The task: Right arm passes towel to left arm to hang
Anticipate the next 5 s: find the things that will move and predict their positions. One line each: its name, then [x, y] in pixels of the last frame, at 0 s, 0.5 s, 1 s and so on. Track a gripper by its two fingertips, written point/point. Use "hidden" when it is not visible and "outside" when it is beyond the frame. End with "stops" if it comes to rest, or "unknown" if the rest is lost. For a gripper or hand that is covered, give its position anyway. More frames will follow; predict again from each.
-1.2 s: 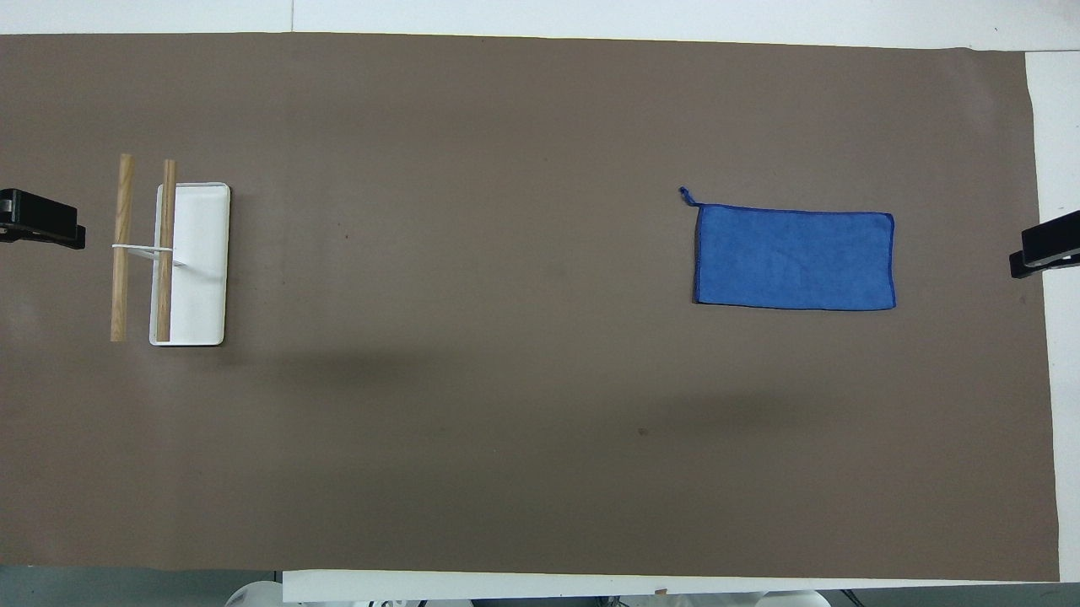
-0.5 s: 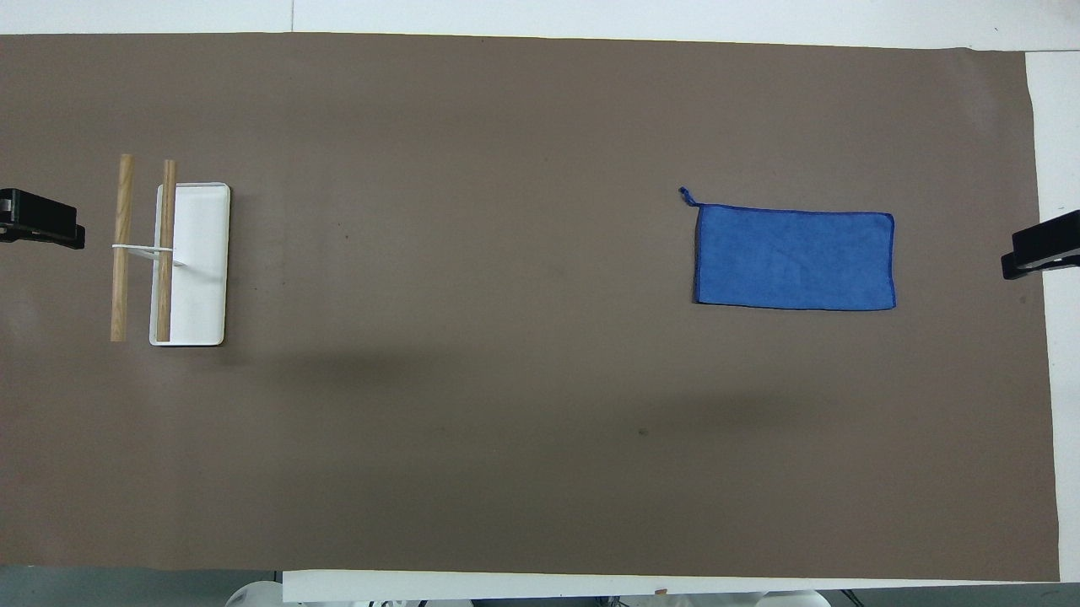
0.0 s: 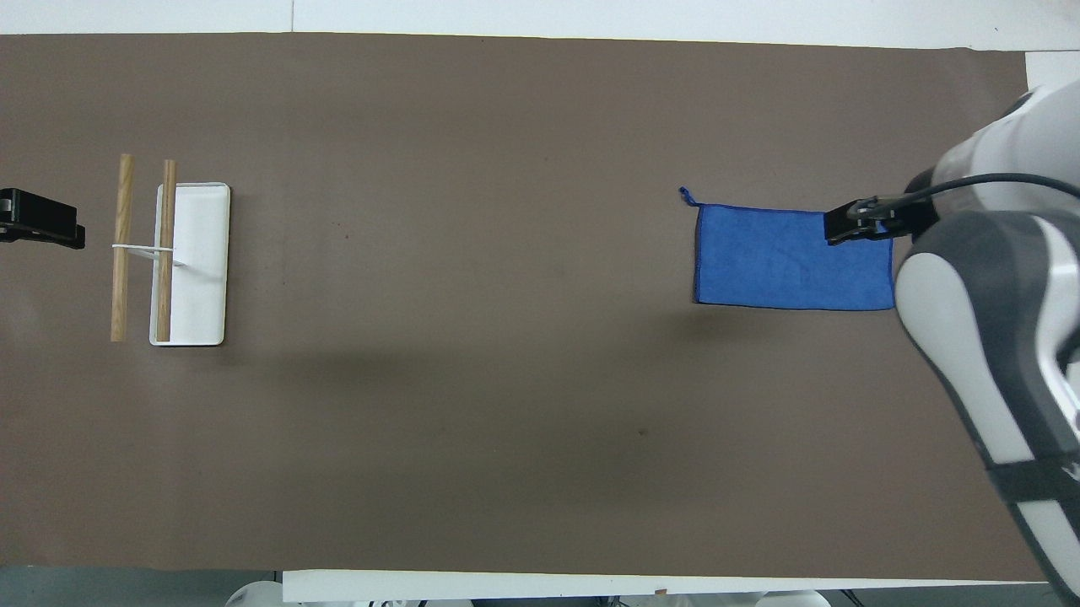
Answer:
blue towel: [793, 258] [793, 258] [793, 258] [793, 258] [793, 258] [734, 261] [660, 265] [512, 270] [415, 278] [403, 285] [403, 286]
robot's left gripper: [64, 234]/outside [64, 234]/outside [65, 234]/outside [65, 234]/outside [65, 234]/outside [65, 234]/outside [66, 242]/outside [128, 227]/[35, 266] [317, 209]/[276, 288] [359, 232]/[327, 305] [367, 249]/[345, 304]
robot's right gripper: [910, 238]/[832, 239] [829, 268]/[769, 268] [819, 269]/[768, 274] [811, 278]/[766, 283] [795, 280]/[781, 281] [784, 272]/[780, 272] [669, 248]/[666, 246] [514, 242]/[511, 238] [444, 241]/[442, 237] [430, 246]/[428, 241] [430, 246]/[428, 241]

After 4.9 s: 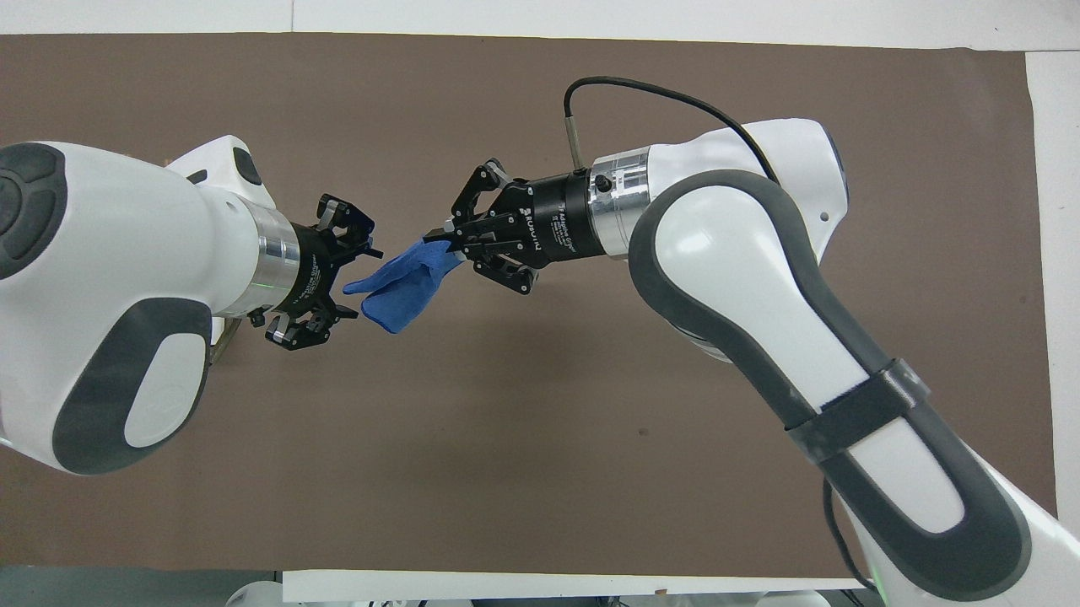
blue towel: [403, 285] [400, 290] [402, 291] [391, 284] [278, 272] [238, 260] [140, 248] [140, 239] [152, 241] [164, 241] [164, 241]
robot's left gripper: [368, 250]/[344, 308] [365, 260]/[353, 289] [360, 272]/[358, 278] [337, 261]/[334, 264] [243, 218]/[242, 219] [119, 206]/[118, 207] [3, 190]/[2, 191] outside outside outside outside
robot's right gripper: [430, 246]/[428, 241] [423, 252]/[421, 247] [423, 252]/[421, 247] [423, 254]/[420, 246] [513, 269]/[473, 224] [823, 241]/[749, 225] outside/[979, 235] outside/[988, 257] outside/[1000, 260] outside/[1002, 259] outside/[1005, 267]

